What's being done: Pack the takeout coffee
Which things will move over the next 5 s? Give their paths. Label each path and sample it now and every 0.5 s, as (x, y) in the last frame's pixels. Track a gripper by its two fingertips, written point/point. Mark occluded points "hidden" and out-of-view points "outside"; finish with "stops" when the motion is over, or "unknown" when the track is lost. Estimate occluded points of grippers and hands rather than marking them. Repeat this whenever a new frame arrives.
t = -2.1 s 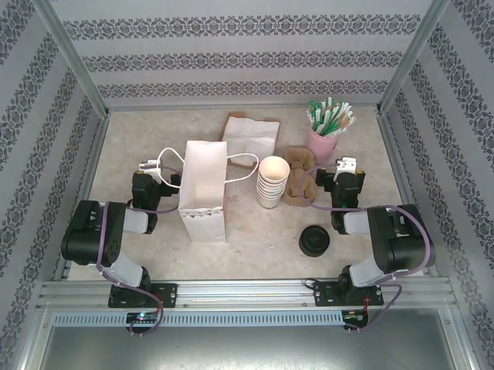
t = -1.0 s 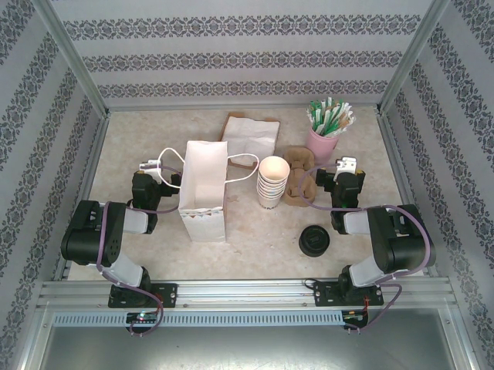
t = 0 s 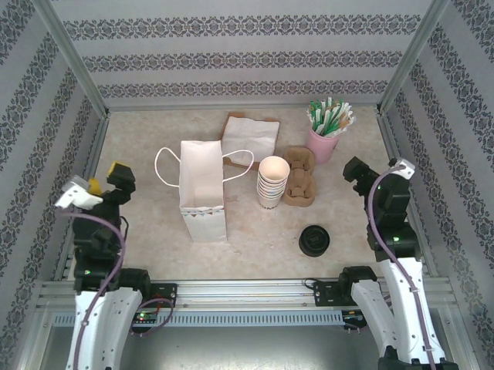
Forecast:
paper coffee cup: (273, 173) (273, 173) (273, 173) (273, 173) (273, 171) (274, 163) (278, 159) (284, 185) (274, 222) (272, 225) (273, 227)
robot's left gripper: (96, 178)/(118, 162) (139, 144)/(156, 137) (153, 153)/(168, 148) (153, 154)/(167, 151) (153, 154)/(165, 151) (154, 156)/(166, 153) (145, 156)/(158, 152) (140, 157)/(153, 153) (131, 165)/(145, 160) (122, 177)/(136, 170) (128, 187)/(140, 178)
robot's right gripper: (357, 160)/(382, 177) (298, 155)/(319, 160) (287, 163)/(299, 166) (286, 166)/(293, 168) (288, 166)/(290, 167) (289, 162)/(290, 162) (296, 150)/(297, 150) (302, 183)/(303, 183) (288, 215)/(288, 215) (285, 219)/(285, 219) (285, 219)/(288, 219)

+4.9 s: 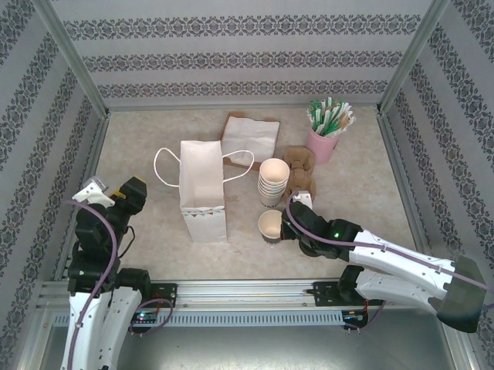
black cup lid: (314, 240) (314, 240) (314, 240) (314, 240) (313, 240) (313, 240) (314, 240) (314, 240) (315, 239) (314, 232) (311, 220)
robot's left gripper: (127, 186)/(139, 177) (131, 191)/(143, 181) (140, 200)/(151, 190) (150, 208)/(160, 197) (152, 208)/(162, 197) (152, 208)/(162, 197) (153, 208)/(163, 197) (153, 208)/(163, 197) (153, 208)/(163, 197) (153, 208)/(163, 197) (152, 204)/(162, 194)
robot's right gripper: (286, 219)/(286, 219) (289, 217)/(303, 218) (306, 225)/(328, 231) (305, 234)/(328, 240) (304, 237)/(326, 243) (303, 236)/(327, 242) (306, 236)/(329, 242) (307, 235)/(328, 242) (307, 236)/(329, 244) (308, 233)/(329, 239) (305, 219)/(328, 222)

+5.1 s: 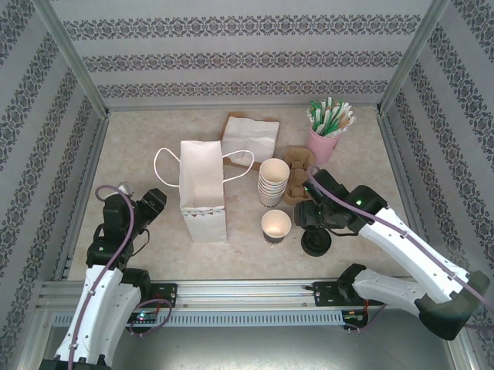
black cup lid: (310, 217) (281, 220) (277, 223) (276, 224) (276, 224) (276, 224) (276, 221) (277, 218) stops
robot's left gripper: (152, 204)/(162, 193) (152, 202)/(163, 192) (152, 202)/(163, 193) (152, 202)/(163, 193) (152, 202)/(163, 193) (152, 202)/(163, 193) (153, 202)/(164, 192) (153, 201)/(164, 192) (154, 201)/(165, 191) (152, 197)/(163, 187) (145, 186)/(158, 177)
robot's right gripper: (301, 217)/(324, 218) (273, 222)/(294, 217) (269, 225)/(289, 219) (267, 227)/(288, 221) (266, 229)/(287, 222) (267, 231)/(287, 224) (267, 229)/(288, 222) (269, 226)/(291, 220) (269, 221)/(291, 215) (299, 191)/(315, 193) (303, 176)/(313, 178)

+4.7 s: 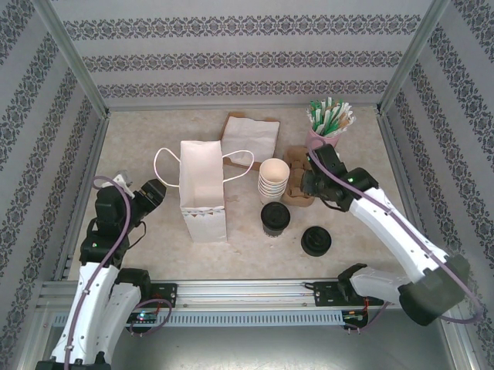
brown pulp cup carrier: (299, 176) (299, 176) (299, 176) (299, 176) (299, 176) (301, 171) (304, 166) (302, 171) (300, 177) stops
robot's left gripper: (151, 192)/(162, 183) (143, 182)/(156, 175) (145, 180)/(159, 174) (144, 182)/(158, 175) (144, 182)/(158, 175) (140, 186)/(154, 178) (141, 197)/(153, 188) (150, 207)/(161, 198) (151, 208)/(162, 198) (153, 209)/(164, 200) (159, 211)/(167, 203)
robot's right gripper: (307, 183)/(318, 185) (300, 174)/(310, 175) (294, 172)/(305, 173) (294, 172)/(306, 173) (294, 171)/(304, 172) (296, 168)/(306, 169) (299, 165)/(310, 166) (298, 170)/(309, 172) (295, 175)/(307, 176) stops

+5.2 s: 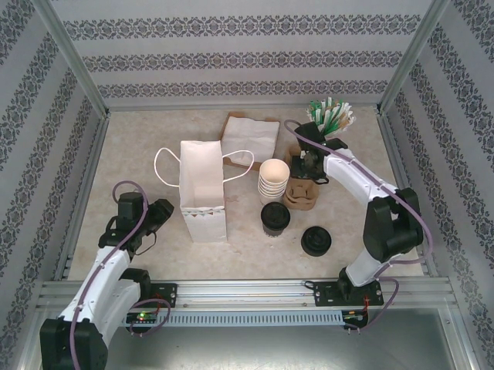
white paper bag: (203, 191) (203, 191) (209, 192) (218, 190) (222, 189) stops
brown pulp cup carrier: (303, 173) (306, 170) (311, 170) (316, 167) (318, 154) (288, 140) (231, 139) (225, 151) (220, 161) (221, 165) (221, 169)
robot's left gripper: (162, 214)/(170, 206) (176, 221)/(184, 213) (187, 224)/(195, 217) (199, 225)/(207, 219) (197, 216)/(206, 210) (183, 201)/(195, 197) (175, 196)/(188, 192) (161, 185)/(178, 183) (146, 166)/(168, 162) (158, 148)/(179, 145) (156, 144)/(178, 142)
robot's right gripper: (297, 173)/(306, 174) (301, 170)/(310, 171) (306, 171)/(316, 171) (312, 169)/(322, 170) (313, 155)/(324, 155) (282, 143)/(294, 141) (228, 144)/(239, 139) (214, 154)/(225, 149) (215, 163)/(226, 159) (216, 164)/(226, 160) (214, 170)/(225, 166)

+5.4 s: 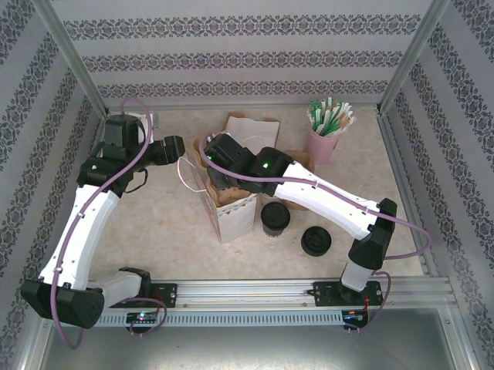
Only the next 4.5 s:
robot's left gripper: (159, 146)/(180, 144) (161, 141)/(183, 139) (172, 137)/(190, 137) (176, 146)/(192, 146) (174, 145)/(190, 145) (175, 143)/(191, 142) (177, 144)/(192, 141) (170, 147)/(184, 141) (158, 148)/(169, 139) (163, 150)/(173, 142)
robot's right gripper: (216, 173)/(226, 169) (215, 180)/(225, 176) (214, 181)/(224, 177) (215, 181)/(224, 177) (215, 182)/(224, 177) (217, 185)/(226, 181) (217, 187)/(226, 182) (217, 189)/(226, 184) (219, 189)/(228, 184) (219, 182)/(228, 177)

